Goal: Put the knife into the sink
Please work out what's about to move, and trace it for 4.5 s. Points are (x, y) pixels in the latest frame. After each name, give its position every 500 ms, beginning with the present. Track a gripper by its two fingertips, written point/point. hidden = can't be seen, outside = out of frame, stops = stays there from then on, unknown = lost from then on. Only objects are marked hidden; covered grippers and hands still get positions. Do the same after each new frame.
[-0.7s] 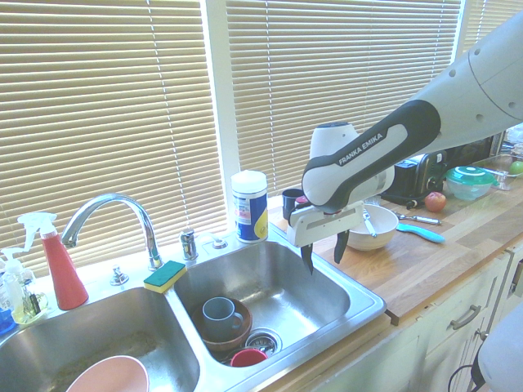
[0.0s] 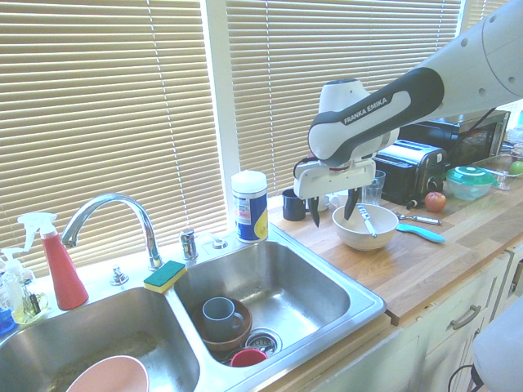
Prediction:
knife with blue and white handle: (367, 220) (367, 220) (367, 220) (367, 220) (367, 221) (367, 221) (351, 213) (314, 236) (289, 298) (278, 325)
robot gripper: (318, 227)/(346, 220) (342, 230)/(372, 225) (359, 233)/(389, 229) (358, 233)/(384, 230) (362, 233)/(379, 231) (366, 231)/(374, 230) (348, 222)/(356, 220) (311, 245)/(318, 243) (287, 307)/(294, 305) (279, 336)/(286, 333)

